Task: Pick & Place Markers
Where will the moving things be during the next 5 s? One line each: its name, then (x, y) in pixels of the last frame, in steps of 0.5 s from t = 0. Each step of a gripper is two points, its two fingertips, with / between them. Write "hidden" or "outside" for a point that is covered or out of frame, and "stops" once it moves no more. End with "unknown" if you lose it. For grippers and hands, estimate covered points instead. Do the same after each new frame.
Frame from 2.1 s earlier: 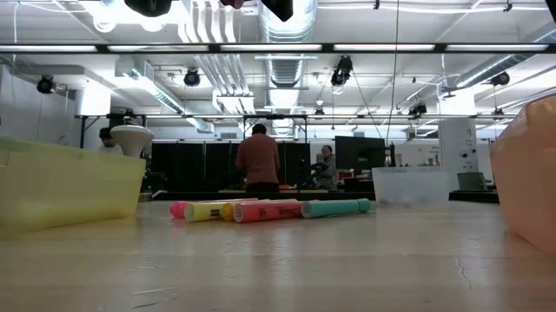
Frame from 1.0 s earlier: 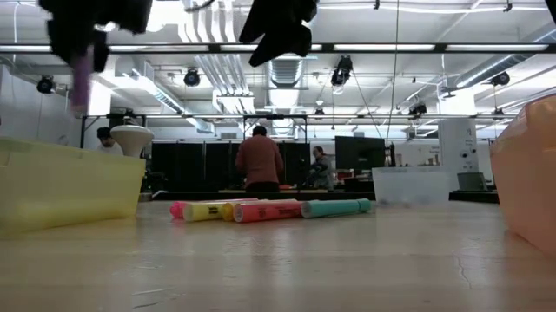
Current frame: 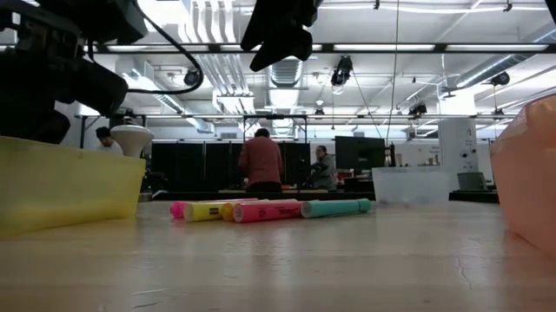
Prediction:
teal highlighter: (336, 208) (336, 208) (340, 208) (345, 209) (324, 168) (284, 101) (245, 34) (224, 10) (215, 16) (180, 31) (54, 81)
robot's left gripper: (1, 145)/(1, 131) (41, 127)/(43, 105) (103, 74)/(104, 46) (144, 13)/outside outside (181, 19)/outside (198, 8)/outside (203, 4)/outside outside (173, 25)/(173, 15) (42, 58)/(38, 49)
robot's right gripper: (246, 49)/(253, 69) (282, 89)/(281, 101) (359, 185)/(337, 181) (370, 224)/(351, 217) (358, 206)/(355, 205) (293, 114)/(293, 116) (240, 31)/(241, 35) (234, 21)/(235, 25) (231, 19)/(232, 23) (237, 34)/(242, 54) (256, 69)/(260, 87)

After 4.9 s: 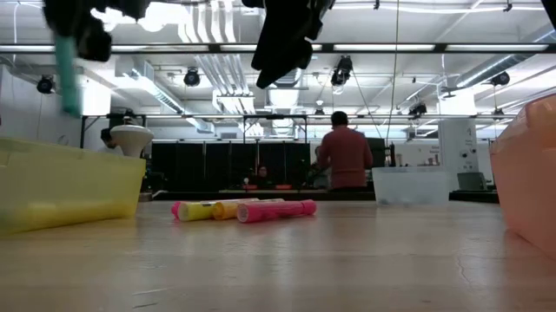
teal highlighter: (67, 69) (3, 126) hidden hidden hidden hidden hidden hidden hidden hidden hidden
coral red highlighter: (276, 211) (269, 211) (270, 211) (270, 211) (271, 211) (267, 193) (259, 165) (251, 136) (208, 54) (192, 21) (144, 40)
orange highlighter: (247, 209) (247, 209) (247, 209) (247, 209) (247, 209) (243, 208) (238, 208) (232, 207) (223, 207) stops
yellow highlighter: (218, 211) (218, 211) (218, 211) (218, 211) (218, 211) (212, 209) (201, 207) (190, 205) (177, 203) (166, 201) (159, 200)
bright pink highlighter: (214, 208) (214, 208) (214, 208) (214, 208) (214, 208) (208, 207) (197, 205) (187, 203) (177, 202) (169, 200) (163, 199)
robot's left gripper: (69, 43)/(66, 33) outside (50, 133)/(39, 124) (115, 92)/(111, 80) (151, 39)/(148, 20) (157, 28)/(155, 7) (156, 30)/(154, 10) (169, 39)/(168, 22) (177, 23)/(175, 3) (176, 25)/(175, 7) (172, 23)/(171, 14)
robot's right gripper: (256, 68)/(260, 87) (256, 69)/(260, 87) (259, 75)/(263, 91) (277, 128)/(271, 133) (290, 175)/(279, 172) (306, 212)/(292, 206) (301, 218)/(299, 217) (267, 146)/(267, 148) (210, 56)/(211, 59) (206, 32)/(208, 36) (205, 33)/(209, 41)

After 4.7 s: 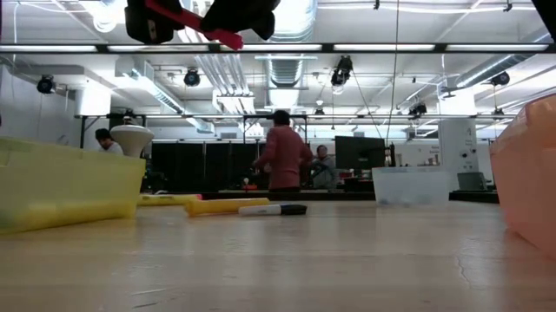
coral red highlighter: (193, 22) (112, 52) (31, 82) (6, 122) hidden hidden hidden hidden hidden hidden hidden
orange highlighter: (227, 206) (226, 206) (226, 206) (223, 206) (228, 207) (227, 207) (224, 206) (226, 197) (228, 161) hidden hidden
yellow highlighter: (162, 200) (157, 199) (152, 199) stops
robot's left gripper: (176, 22)/(175, 13) (138, 42)/(136, 35) (21, 52)/(17, 42) outside (27, 120)/(18, 108) (91, 105)/(87, 96) (129, 71)/(128, 59) (129, 72)/(127, 59) (165, 40)/(162, 25) outside outside
robot's right gripper: (206, 33)/(208, 37) (217, 58)/(225, 72) (235, 98)/(245, 111) (234, 98)/(242, 110) (228, 100)/(235, 110) (243, 146)/(243, 144) (237, 198)/(235, 193) (238, 217)/(238, 216) (236, 148)/(237, 149) (229, 14)/(232, 19) outside

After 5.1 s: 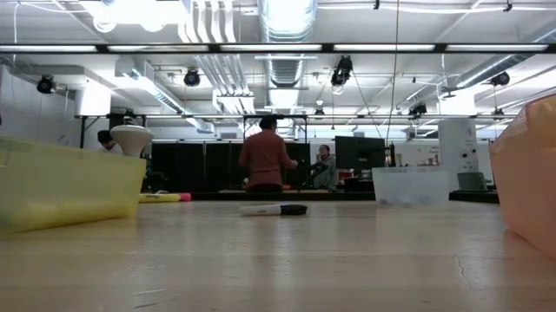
robot's left gripper: outside outside outside (116, 50)/(121, 46) (77, 123)/(84, 120) (41, 173)/(55, 170) (111, 124)/(127, 115) (143, 144)/(154, 141) (148, 173)/(154, 176) (148, 180)/(154, 185) (156, 181)/(159, 186)
robot's right gripper: outside outside outside outside outside outside (300, 4)/(313, 16) (299, 25)/(312, 30) stops

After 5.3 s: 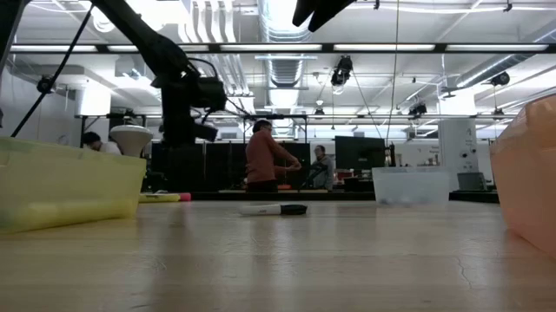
yellow highlighter: (150, 198) (150, 198) (150, 198) (150, 198) (161, 200) (174, 201) (187, 203) (199, 205) (211, 208) stops
bright pink highlighter: (159, 198) (159, 198) (159, 198) (159, 198) (166, 199) (174, 200) (186, 201) (200, 202) (214, 203) (227, 204) (240, 205)
black-capped grey marker: (273, 210) (273, 210) (273, 210) (273, 210) (273, 210) (273, 210) (276, 210) (281, 211) (286, 211) stops
robot's left gripper: (175, 172)/(177, 178) (188, 169)/(188, 170) (174, 180)/(174, 180) (161, 189)/(161, 189) (144, 195)/(144, 195) (157, 185)/(157, 185) (233, 127)/(233, 127) (276, 150)/(276, 150) (243, 198)/(243, 198) (222, 100)/(222, 100) (191, 83)/(197, 78)
robot's right gripper: (297, 27)/(311, 33) (296, 27)/(312, 33) (296, 27)/(311, 33) (291, 23)/(307, 31) (291, 23)/(307, 30) (291, 22)/(307, 31) (292, 18)/(307, 27) (361, 37)/(370, 38) outside/(377, 4) (328, 13)/(338, 26) (266, 66)/(269, 82)

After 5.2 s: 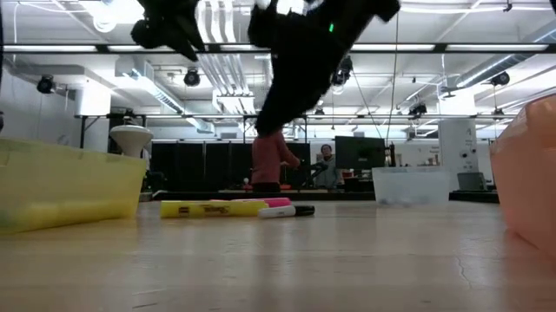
yellow highlighter: (214, 209) (214, 209) (214, 209) (235, 140) (238, 46) hidden hidden hidden (146, 25) (50, 104) hidden
black-capped grey marker: (287, 211) (287, 211) (287, 211) (304, 212) stops
robot's left gripper: (195, 60)/(201, 53) (185, 25)/(191, 15) (181, 18)/(186, 7) (197, 4)/outside outside outside outside outside (153, 28)/(154, 21) (71, 101)/(75, 95) (45, 152)/(61, 135)
robot's right gripper: (257, 125)/(260, 131) (224, 192)/(232, 190) (236, 218)/(239, 218) (243, 139)/(245, 142) (252, 15)/(254, 19) outside outside outside (264, 18)/(276, 33) (265, 22)/(278, 35) (267, 30)/(280, 42)

